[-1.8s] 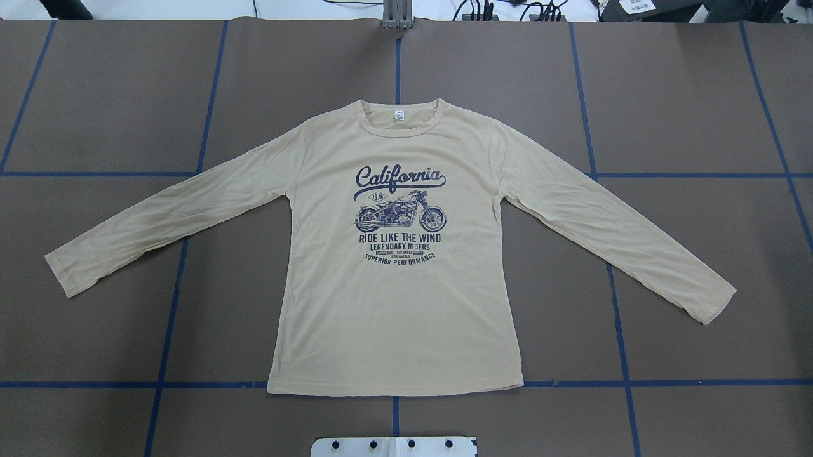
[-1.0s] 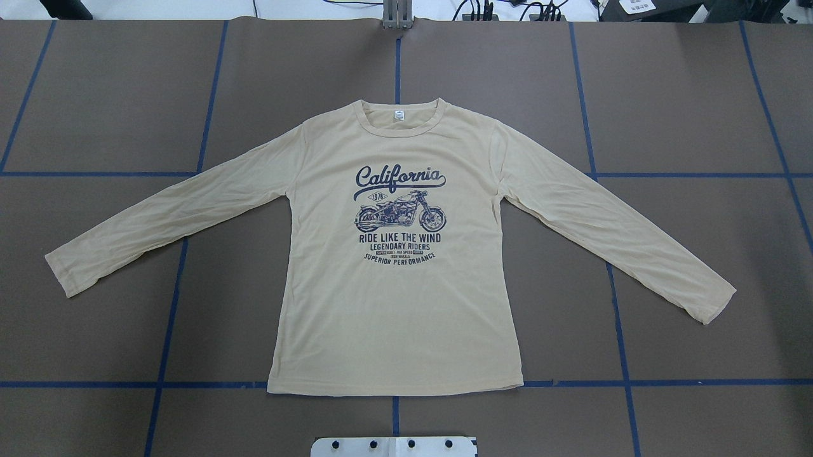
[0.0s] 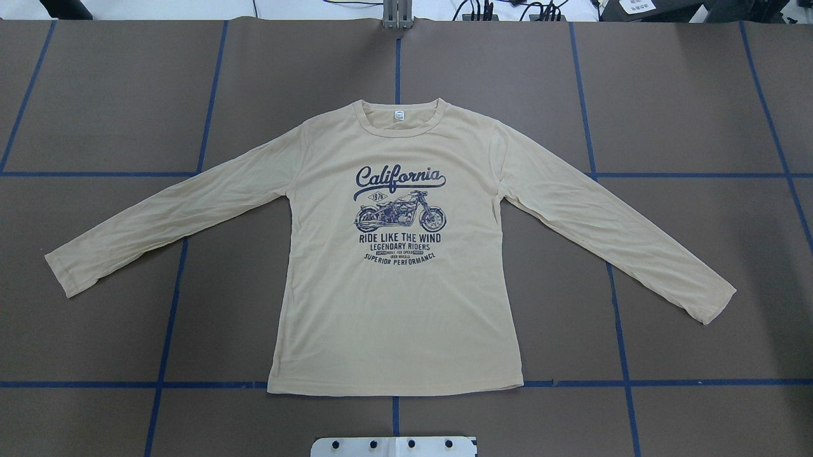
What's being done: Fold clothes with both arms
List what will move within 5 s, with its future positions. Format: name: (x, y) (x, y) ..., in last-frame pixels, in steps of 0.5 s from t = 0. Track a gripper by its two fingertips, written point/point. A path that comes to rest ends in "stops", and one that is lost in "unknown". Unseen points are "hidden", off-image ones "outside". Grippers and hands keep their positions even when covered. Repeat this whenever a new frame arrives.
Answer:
robot's right gripper: outside outside (724, 220)/(773, 219) (706, 259)/(753, 260) (700, 274)/(741, 275) (708, 278)/(744, 278) (707, 282)/(740, 281) (706, 285)/(735, 284) (714, 285)/(729, 285) (719, 283)/(719, 283) (716, 282)/(716, 282)

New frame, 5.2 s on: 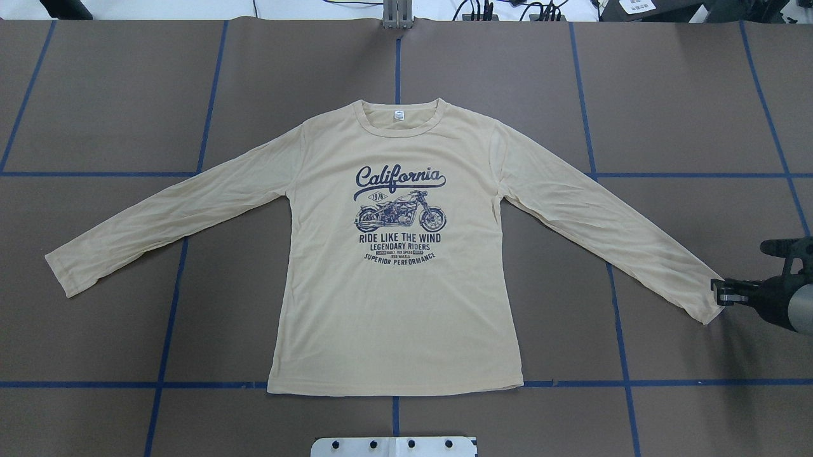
cream long-sleeve printed shirt: (395, 245) (395, 245) (395, 245) (395, 245) (395, 245) (393, 244) (387, 242) (380, 240) (373, 242) stops
robot's right gripper: (715, 284)/(725, 283) (714, 289)/(746, 286) (712, 287)/(738, 285) (720, 286)/(728, 285) (725, 278)/(725, 278) (714, 239)/(714, 239) (633, 150)/(633, 150) (506, 83)/(507, 83) (362, 69)/(362, 69) (292, 96)/(292, 96) (263, 100)/(275, 104)

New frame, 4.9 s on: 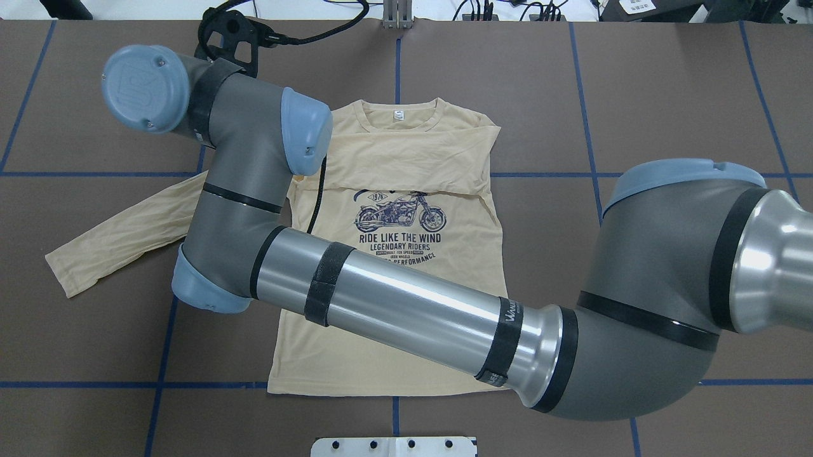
robot's left gripper: outside outside outside outside/(33, 154) (39, 177)/(84, 189) (42, 206)/(82, 219) (45, 231)/(78, 242) (41, 242)/(71, 252) (42, 247)/(69, 256) (45, 250)/(68, 258) (56, 255)/(70, 260)
robot's right gripper: (268, 103)/(275, 105) (253, 79)/(304, 93) (343, 57)/(399, 62) (503, 95)/(559, 88) (648, 139)/(701, 122) (736, 164)/(786, 145) (747, 165)/(797, 146) stops

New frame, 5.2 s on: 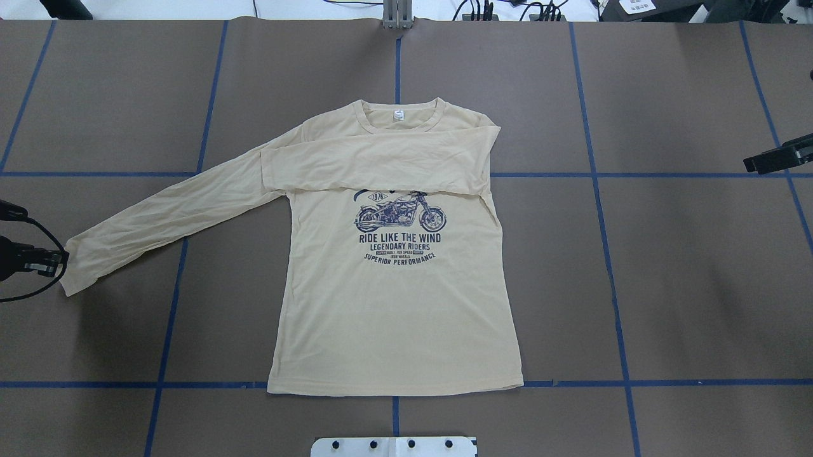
cream long-sleeve printed shirt: (368, 246) (374, 247) (380, 247) (386, 248) (392, 249) stops
robot's left gripper: (64, 256)/(68, 257) (70, 249)/(70, 250) (144, 192)/(144, 192) (257, 142)/(258, 142) (381, 100)/(382, 100) (479, 102)/(480, 102) (521, 127)/(522, 127) (475, 116)/(476, 116) (430, 120)/(431, 120) (402, 125)/(406, 125) (327, 127)/(368, 132)
robot's right gripper: (749, 165)/(798, 146) (749, 165)/(799, 146) (749, 166)/(799, 147) (750, 168)/(800, 149) (758, 173)/(808, 154) (762, 173)/(812, 155) (764, 172)/outside (764, 172)/outside (764, 172)/outside (763, 171)/outside (750, 164)/(802, 150)

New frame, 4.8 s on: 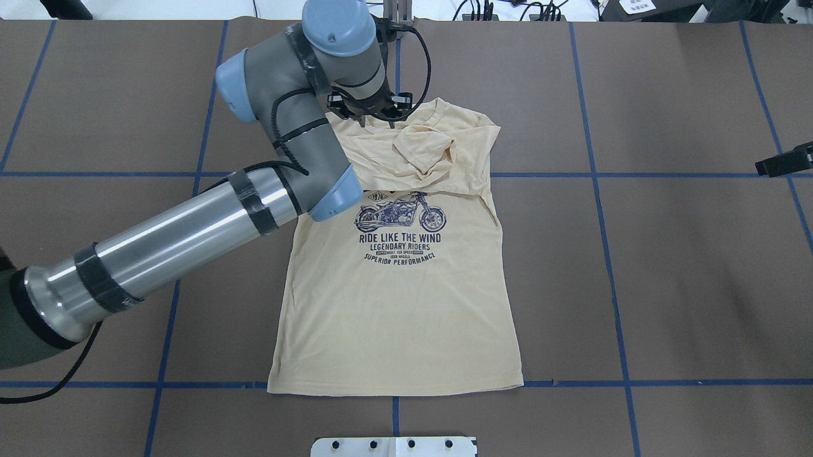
robot's left gripper: (364, 123)/(389, 124) (284, 145)/(331, 153) (250, 217)/(298, 227) (269, 304)/(317, 311) (266, 343)/(309, 349) (265, 369)/(297, 373) (269, 396)/(298, 399) (269, 398)/(296, 401) (267, 392)/(292, 395) (265, 386)/(289, 388) (267, 385)/(287, 387)
robot's right gripper: (760, 168)/(811, 151) (710, 176)/(762, 168) (616, 243)/(669, 245) (572, 324)/(626, 330) (554, 342)/(609, 347) (520, 341)/(577, 347) (515, 346)/(572, 351) stops

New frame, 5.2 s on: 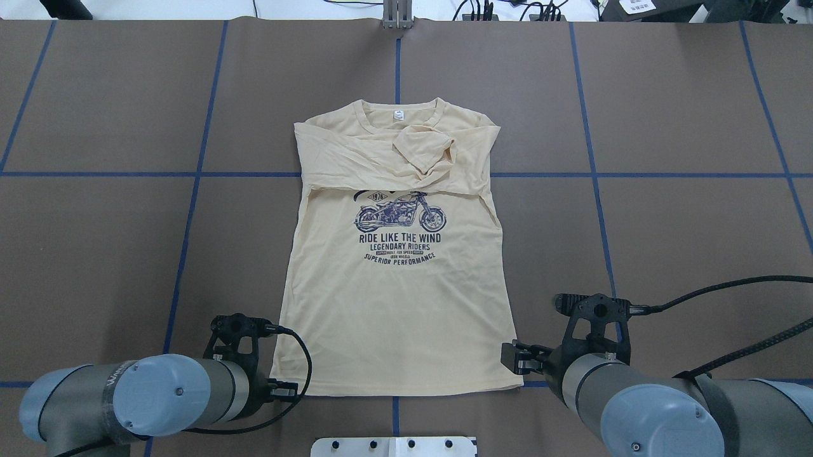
cream long-sleeve printed shirt: (396, 253) (396, 253) (396, 253) (396, 253) (396, 253) (396, 253) (396, 258) (396, 267) (394, 297) (394, 308) (393, 280)
robot's left gripper: (268, 386)/(288, 388) (281, 385)/(281, 385) (282, 385)/(283, 385) (282, 385)/(283, 385) (283, 385)/(284, 385) (283, 385)/(284, 385) (284, 385)/(285, 385) (283, 388)/(284, 388) (252, 433)/(253, 433) (255, 417)/(256, 417) (288, 303)/(289, 303)
robot's right gripper: (516, 346)/(572, 351) (512, 348)/(567, 353) (500, 365)/(548, 370) (501, 377)/(529, 381) (504, 381)/(528, 384) (505, 382)/(528, 384) (513, 379)/(514, 379) (514, 356)/(515, 356) (547, 423)/(548, 424) (546, 408)/(547, 408) (486, 289)/(487, 289)

